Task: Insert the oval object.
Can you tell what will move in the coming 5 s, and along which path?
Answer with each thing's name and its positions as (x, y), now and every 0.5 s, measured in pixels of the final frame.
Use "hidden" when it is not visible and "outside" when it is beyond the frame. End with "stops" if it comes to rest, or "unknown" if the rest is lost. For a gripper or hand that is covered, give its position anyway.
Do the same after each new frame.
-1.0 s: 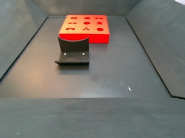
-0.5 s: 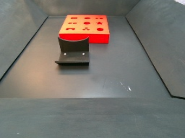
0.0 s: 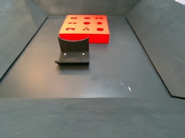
brown oval peg: hidden hidden (97, 1) (95, 3) (94, 4) (94, 4) (94, 5) (93, 4) (92, 4) stops

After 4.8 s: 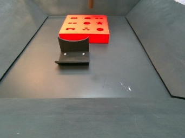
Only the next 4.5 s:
brown oval peg: (91, 4) (90, 4) (89, 5) (87, 5) (85, 6) (83, 7) (85, 7) (86, 9) (88, 9) (89, 9)

